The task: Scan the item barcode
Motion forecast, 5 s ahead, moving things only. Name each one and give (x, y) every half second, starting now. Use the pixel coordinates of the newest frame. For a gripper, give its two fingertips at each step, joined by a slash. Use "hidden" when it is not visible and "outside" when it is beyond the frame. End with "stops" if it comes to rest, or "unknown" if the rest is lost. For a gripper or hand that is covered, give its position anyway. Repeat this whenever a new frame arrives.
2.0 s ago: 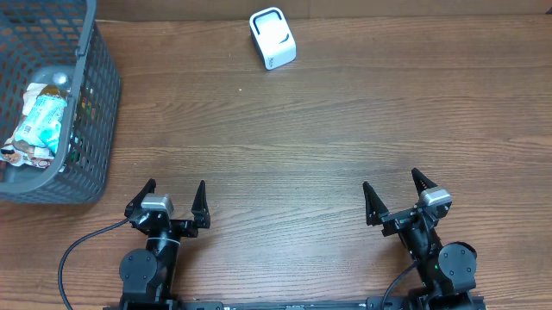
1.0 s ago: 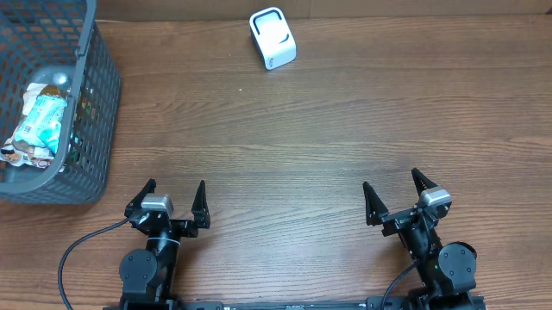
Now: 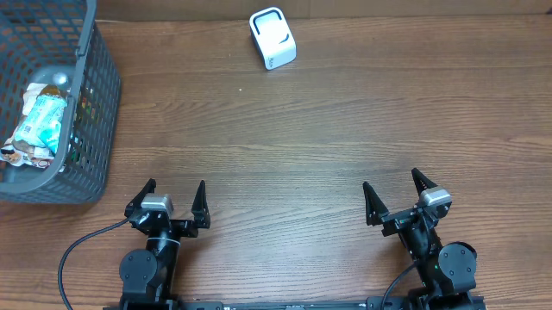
robot's left gripper: (155, 181)/(200, 182) (155, 181)/(200, 182) (150, 182)/(195, 181) (155, 181)/(200, 182) (122, 159)/(179, 163) (103, 76)/(168, 79) (37, 40)/(102, 24) outside/(6, 84) (12, 146)/(49, 116) (43, 151)/(79, 125) (56, 161)/(91, 136)

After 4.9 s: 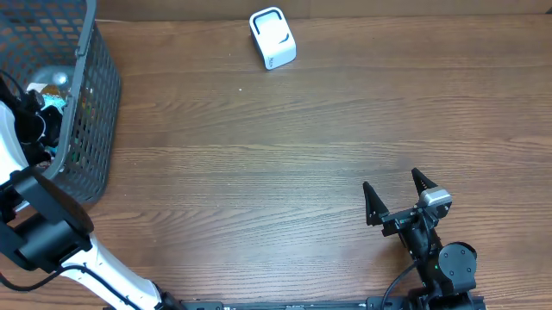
green-lidded jar: (72, 150) hidden hidden hidden (133, 75) (252, 114) (298, 133) (316, 140) (320, 146) stops
small teal tissue pack: (52, 134) hidden hidden hidden (143, 144) (247, 188) stops
robot's left gripper: (54, 157)/(89, 133) (64, 161)/(87, 146) (57, 152)/(76, 139) outside (136, 80)/(163, 73) (242, 112)/(267, 111) (290, 132)/(312, 133) (307, 135)/(329, 134) (309, 147)/(330, 146) (301, 150)/(339, 149) (284, 120)/(285, 120)

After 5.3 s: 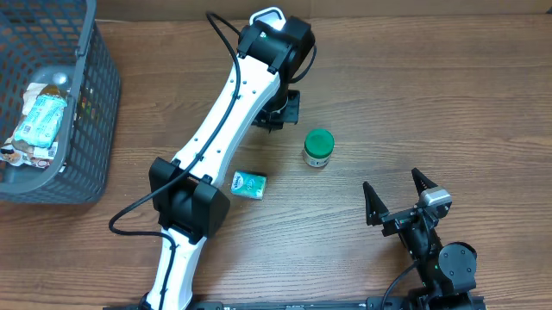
small teal tissue pack: (248, 185) (248, 185) (248, 185) (258, 182) (261, 176) (260, 176) (260, 176) (259, 173) (254, 167) (250, 164) (250, 164)
robot's left gripper: (272, 129)/(272, 129) (237, 166)/(237, 166) (224, 199)/(224, 199) (237, 193)/(237, 193) (233, 165)/(234, 165) (241, 170)/(241, 170) (270, 186)/(270, 186) (268, 188)/(268, 188) (255, 188)/(255, 188) (241, 160)/(247, 161) (248, 153)/(259, 155)

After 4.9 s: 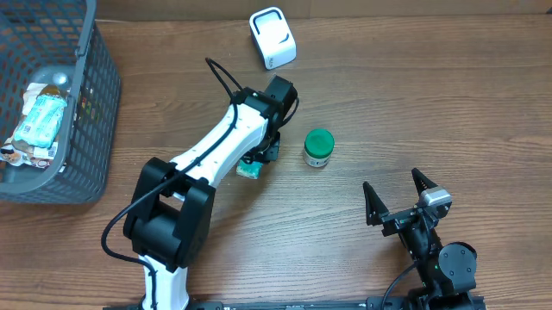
small teal tissue pack: (250, 164) (250, 164) (251, 164) (251, 164) (252, 164) (252, 164) hidden hidden (274, 142) (289, 143) (298, 151)
robot's left gripper: (244, 153)/(256, 155) (252, 156)/(262, 159) (251, 157)/(263, 160) (254, 157)/(262, 159) (252, 157)/(262, 161) (252, 157)/(263, 160) (252, 160)/(255, 161) (259, 156)/(259, 156) (274, 127)/(275, 127) (286, 137)/(286, 137) (298, 148)/(299, 147)

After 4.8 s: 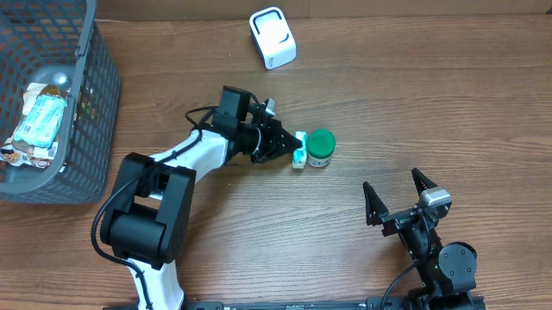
robot's left gripper: (298, 146)/(298, 146) (295, 151)/(300, 147) (284, 143)/(296, 136) (259, 126)/(259, 126) (127, 24)/(188, 21) outside/(39, 15) (17, 80)/(63, 68) (52, 96)/(90, 87) (63, 96)/(85, 91) (55, 97)/(93, 89) (62, 96)/(85, 91)

